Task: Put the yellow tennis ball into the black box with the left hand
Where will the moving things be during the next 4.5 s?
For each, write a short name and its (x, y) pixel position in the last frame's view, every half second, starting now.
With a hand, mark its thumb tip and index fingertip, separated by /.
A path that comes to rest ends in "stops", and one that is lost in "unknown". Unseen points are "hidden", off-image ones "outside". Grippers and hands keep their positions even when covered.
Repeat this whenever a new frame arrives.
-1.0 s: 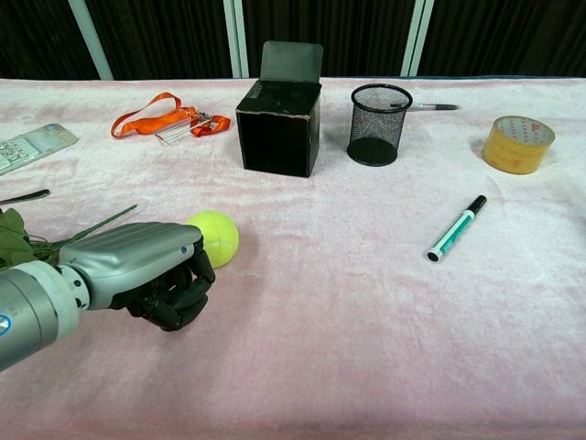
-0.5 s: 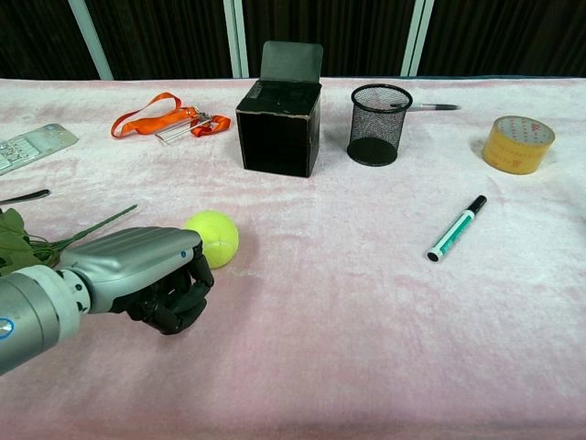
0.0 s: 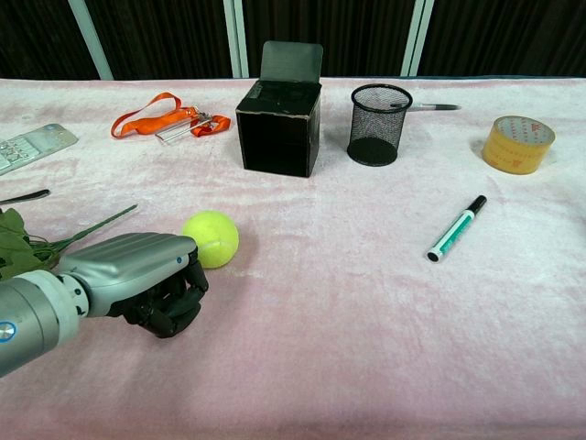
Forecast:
yellow tennis ball: (210, 239) (210, 239) (226, 219) (250, 185) (265, 158) (272, 149) hidden hidden (288, 139) (287, 139)
left robot hand: (197, 306)/(175, 309) (204, 302)/(183, 304) (222, 261)/(204, 261) (248, 214)/(235, 212) (270, 193)/(262, 188) (278, 189)/(271, 184) (289, 176)/(282, 171) (289, 180)/(281, 174) (279, 195)/(279, 180) (239, 208)/(267, 159)

